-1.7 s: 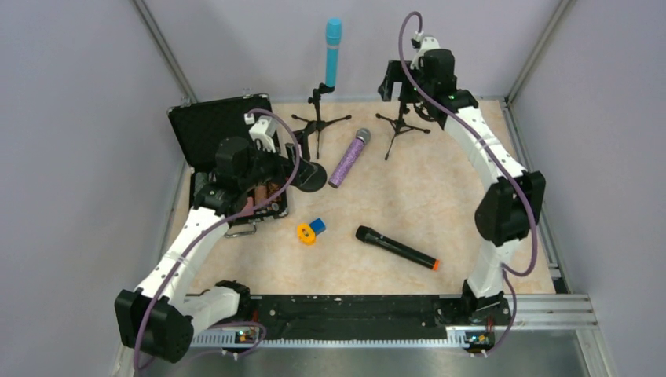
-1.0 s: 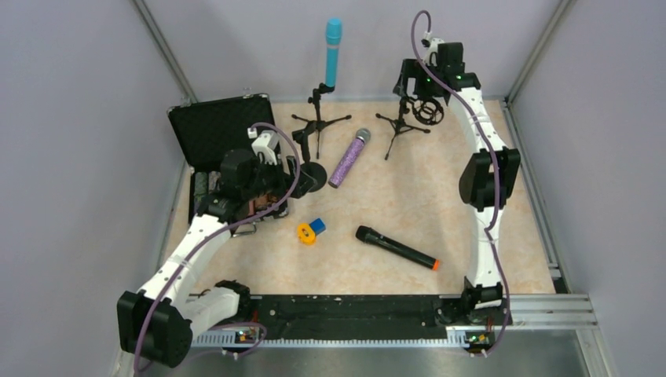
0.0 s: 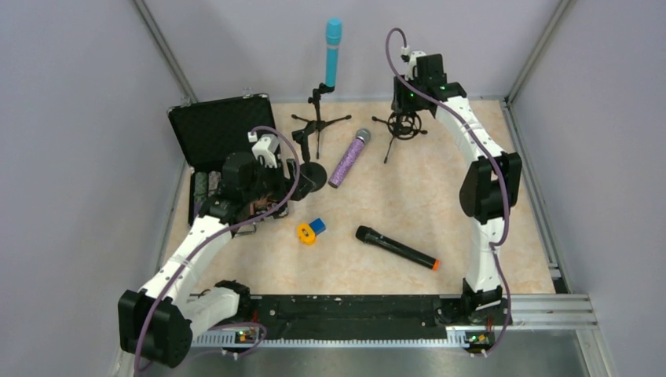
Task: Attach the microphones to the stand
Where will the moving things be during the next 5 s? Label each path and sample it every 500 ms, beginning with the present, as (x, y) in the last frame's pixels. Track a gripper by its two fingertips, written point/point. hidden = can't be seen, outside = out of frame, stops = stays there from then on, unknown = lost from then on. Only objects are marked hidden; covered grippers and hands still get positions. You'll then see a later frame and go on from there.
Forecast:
purple glitter microphone: (350, 157) (350, 157) (350, 157) (350, 157) (350, 157) (350, 157) (350, 157) (350, 157) (351, 158) (352, 156) (357, 129)
black tripod stand with ring mount: (401, 126) (404, 136) (412, 151) (412, 160) (412, 168) stops
robot's left gripper: (291, 182)/(314, 184) (292, 182)/(315, 184) (297, 181)/(319, 184) (311, 184)/(332, 192) (318, 183)/(341, 192) (326, 173)/(349, 184) (337, 155)/(361, 166) (332, 161)/(355, 172) (334, 175)/(345, 181) (335, 175)/(344, 181) (340, 139)/(351, 145)
robot's right gripper: (392, 109)/(402, 107) (403, 113)/(407, 113) (413, 129)/(416, 129) (413, 145)/(417, 144) (402, 152)/(426, 149) (404, 149)/(433, 145) (400, 155)/(428, 150) (399, 161)/(426, 156) stops

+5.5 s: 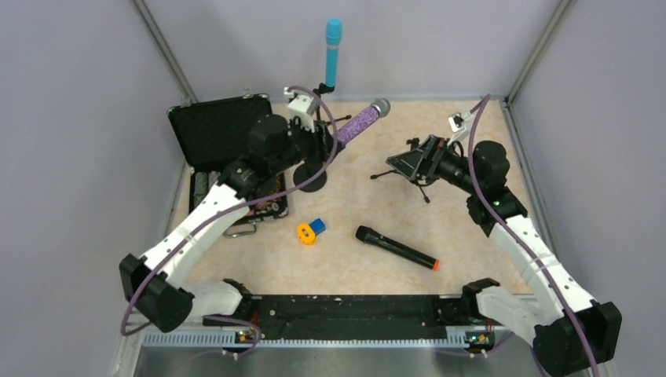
purple glitter microphone: (356, 125) (362, 123) (365, 124) (369, 129) (375, 140) (385, 147) (407, 147) (433, 141) (448, 138) (445, 136) (439, 136)
robot's left gripper: (333, 140)/(344, 144) (337, 143)/(346, 146) (340, 147)/(348, 149) (341, 150)/(348, 153) (338, 150)/(355, 155) (333, 155)/(348, 155) (343, 172)/(359, 168) (339, 184)/(361, 181) (330, 184)/(358, 191) stops
robot's right gripper: (388, 158)/(404, 159) (376, 140)/(381, 143) (363, 119)/(362, 125) (360, 116)/(359, 120) (364, 131)/(369, 132) (377, 138)/(384, 137) (397, 141)/(408, 138) (425, 136)/(438, 133) (439, 130)/(454, 129) (433, 129)/(448, 128) (430, 130)/(444, 129)

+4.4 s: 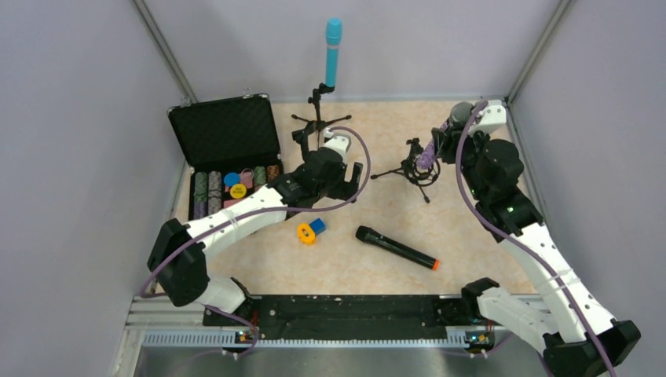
robot's left gripper: (328, 180)/(357, 188) (328, 182)/(357, 191) (328, 183)/(357, 192) (329, 184)/(358, 194) (331, 184)/(360, 195) (333, 184)/(361, 195) (334, 186)/(362, 197) (334, 186)/(363, 197) stops

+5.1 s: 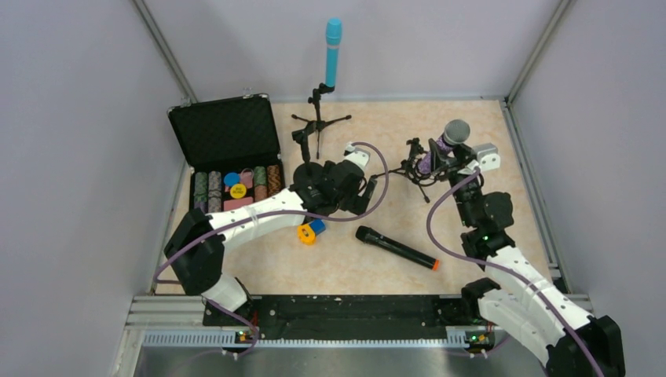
purple glitter microphone: (443, 147) (441, 146) (438, 152) (434, 159) (433, 158) (435, 154) (436, 157) (437, 160) (439, 159) (441, 144) (427, 124)
robot's left gripper: (335, 190)/(363, 202) (335, 188)/(363, 201) (336, 188)/(364, 202) (341, 188)/(370, 200) (342, 185)/(371, 196) (337, 183)/(366, 192) (322, 183)/(350, 186) (317, 185)/(345, 188) stops
robot's right gripper: (433, 138)/(447, 134) (434, 134)/(449, 133) (429, 146)/(442, 144) (420, 152)/(445, 148) (423, 140)/(457, 137) (414, 118)/(448, 108) (373, 140)/(400, 132) (365, 153)/(392, 146) (380, 164)/(409, 158) (397, 160)/(427, 157) (395, 152)/(424, 148)

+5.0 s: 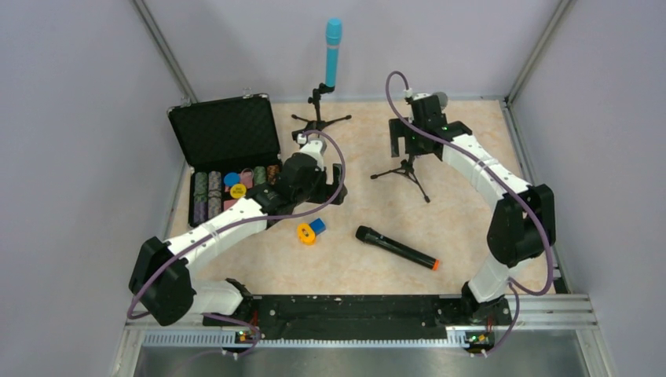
purple glitter microphone: (426, 123) (414, 124) (407, 119) (406, 108) (410, 89) (414, 82) (415, 86) (416, 95) stops
black tripod stand with ring mount: (409, 158) (408, 157) (406, 154) (404, 145) (405, 127) (410, 122) (411, 124) stops
robot's right gripper: (395, 151)/(424, 148) (398, 145)/(419, 142) (403, 140)/(413, 138) (403, 128)/(412, 127) (404, 107)/(414, 106) (410, 99)/(419, 99) (410, 102)/(420, 102) (402, 121)/(428, 120) (402, 122)/(431, 122) (403, 134)/(431, 135) (398, 146)/(425, 146)

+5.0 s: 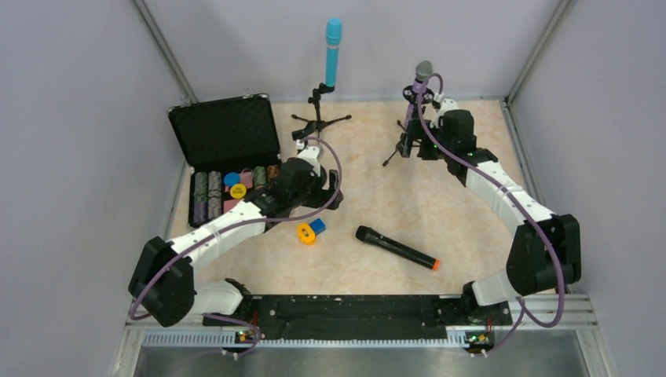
robot's left gripper: (315, 192)/(342, 196) (316, 195)/(341, 196) (307, 193)/(326, 187) (292, 186)/(309, 179) (283, 182)/(304, 176) (275, 122)/(302, 124) (283, 93)/(311, 97) (296, 114)/(323, 124) (299, 126)/(321, 138) (308, 132)/(313, 135) (313, 135)/(317, 138)
robot's right gripper: (398, 146)/(425, 147) (394, 160)/(419, 161) (391, 171)/(415, 172) (386, 180)/(410, 179) (386, 184)/(409, 183) (385, 185)/(408, 183) (385, 188)/(408, 187) stops

